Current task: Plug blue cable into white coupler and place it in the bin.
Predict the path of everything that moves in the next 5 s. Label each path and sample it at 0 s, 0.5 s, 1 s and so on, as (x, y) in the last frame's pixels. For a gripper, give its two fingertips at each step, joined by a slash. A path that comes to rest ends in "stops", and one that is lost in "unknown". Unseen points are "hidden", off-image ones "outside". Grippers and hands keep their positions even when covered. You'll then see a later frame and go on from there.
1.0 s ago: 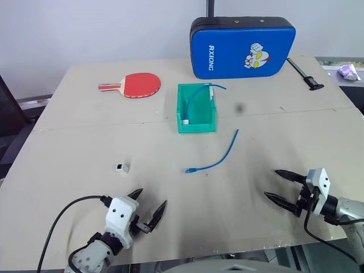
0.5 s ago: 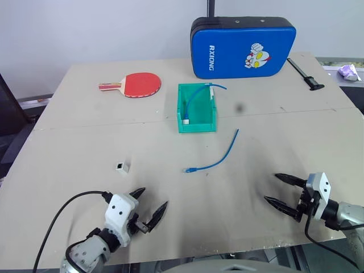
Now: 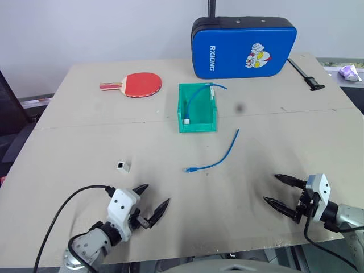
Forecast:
blue network cable: (220, 161) (220, 161) (220, 161) (220, 161) (232, 135) (238, 131) (242, 129) (254, 123) (270, 109) (263, 109) (260, 110)
left gripper: (149, 184)/(170, 198) (171, 160)/(182, 182) (181, 154)/(185, 179) (188, 168)/(189, 172) (208, 152)/(210, 156) (216, 150)/(217, 155) (217, 150)/(220, 156) (209, 147)/(217, 161) (165, 146)/(186, 159) (107, 174)/(132, 173) (119, 168)/(131, 165)
right gripper: (274, 175)/(263, 197) (254, 166)/(247, 195) (252, 163)/(243, 191) (254, 163)/(243, 189) (239, 165)/(233, 184) (222, 138)/(216, 151) (220, 140)/(217, 144) (228, 135)/(225, 138) (243, 119)/(239, 121) (233, 121)/(229, 123) (231, 121)/(227, 124)

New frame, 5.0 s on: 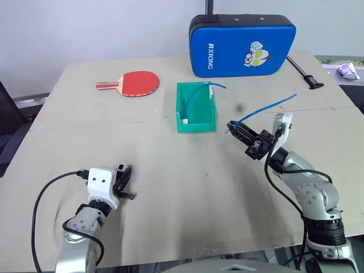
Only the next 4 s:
blue network cable: (260, 110) (234, 75) (236, 73) (231, 77) (228, 73) (228, 67) (230, 64) (218, 56) (197, 88)
white coupler: (122, 169) (185, 115) (186, 116) hidden hidden hidden hidden (188, 101) (180, 113)
left gripper: (119, 168)/(131, 165) (182, 114)/(191, 117) (184, 114)/(194, 117) (186, 117)/(196, 120) (185, 117)/(195, 120) (184, 114)/(194, 117) (180, 116)/(192, 120) (161, 123)/(182, 131) (146, 122)/(169, 127)
right gripper: (231, 121)/(227, 124) (191, 104)/(185, 110) (190, 102)/(186, 108) (191, 108)/(187, 114) (191, 107)/(187, 113) (190, 103)/(186, 109) (191, 98)/(187, 104) (191, 84)/(184, 90) (192, 78)/(176, 86)

